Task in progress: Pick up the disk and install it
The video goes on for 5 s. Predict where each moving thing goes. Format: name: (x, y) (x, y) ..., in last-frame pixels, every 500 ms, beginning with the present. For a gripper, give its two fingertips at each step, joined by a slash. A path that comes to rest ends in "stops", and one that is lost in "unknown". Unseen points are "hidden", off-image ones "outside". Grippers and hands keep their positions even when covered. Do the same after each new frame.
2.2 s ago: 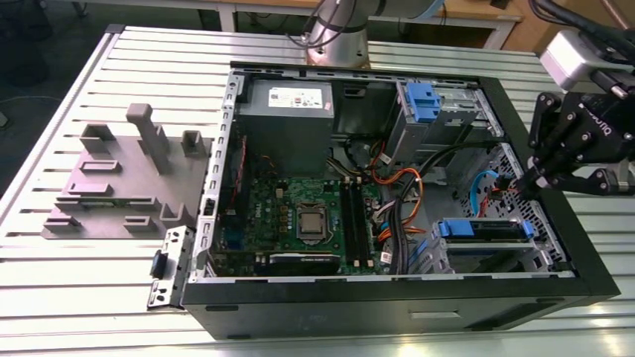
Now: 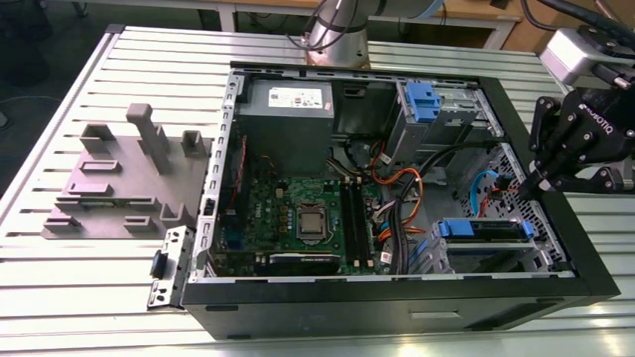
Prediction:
gripper: (529, 194)/(529, 194) (530, 197)/(531, 197) (531, 197)/(531, 197) (529, 193)/(529, 193) (527, 189)/(528, 190) (525, 186)/(528, 190) (524, 183)/(530, 193) stops

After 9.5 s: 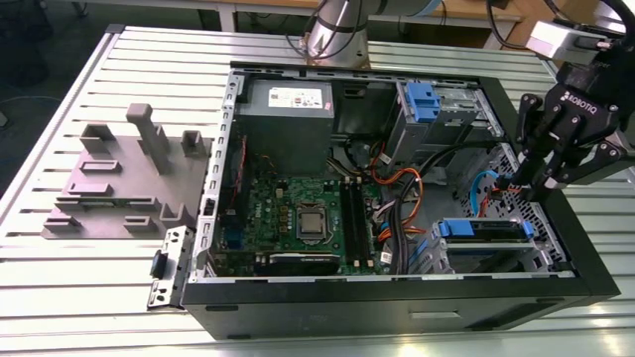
gripper: (521, 185)/(536, 200) (522, 186)/(538, 201) (522, 186)/(538, 201) (522, 186)/(538, 201) (527, 191)/(533, 197) (528, 192)/(532, 196) (523, 192)/(526, 196) (521, 192)/(525, 196) stops

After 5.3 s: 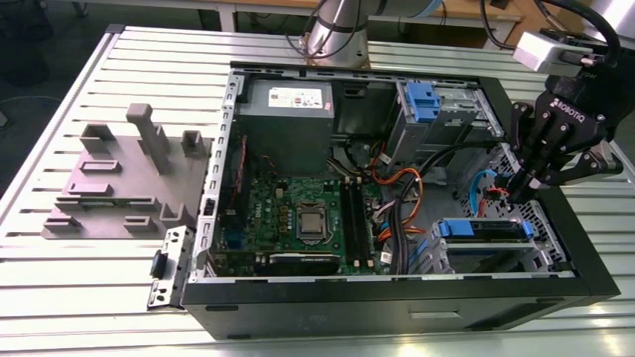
gripper: (517, 194)/(521, 198) (517, 194)/(521, 198) (518, 195)/(521, 199) (518, 200)/(522, 204) (514, 200)/(517, 205) (512, 201)/(516, 206) (512, 204)/(515, 209) (509, 205)/(513, 209) stops

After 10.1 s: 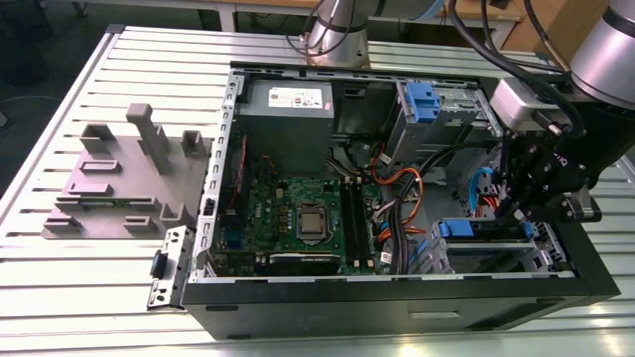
gripper: (504, 219)/(507, 224) (503, 220)/(506, 225) (503, 220)/(505, 225) (504, 213)/(510, 223) (508, 209)/(513, 219) (511, 214)/(511, 214) (511, 214)/(511, 214) (511, 214)/(511, 214) (510, 214)/(511, 214) (501, 214)/(502, 214) (495, 214)/(495, 214)

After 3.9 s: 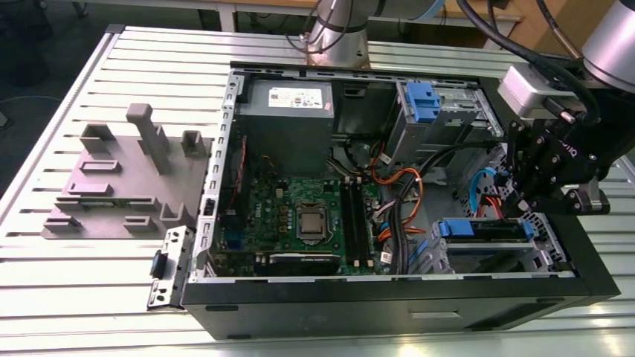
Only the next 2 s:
gripper: (510, 214)/(511, 214) (504, 214)/(505, 214) (495, 214)/(495, 214) (495, 213)/(495, 214) (500, 208)/(501, 209)

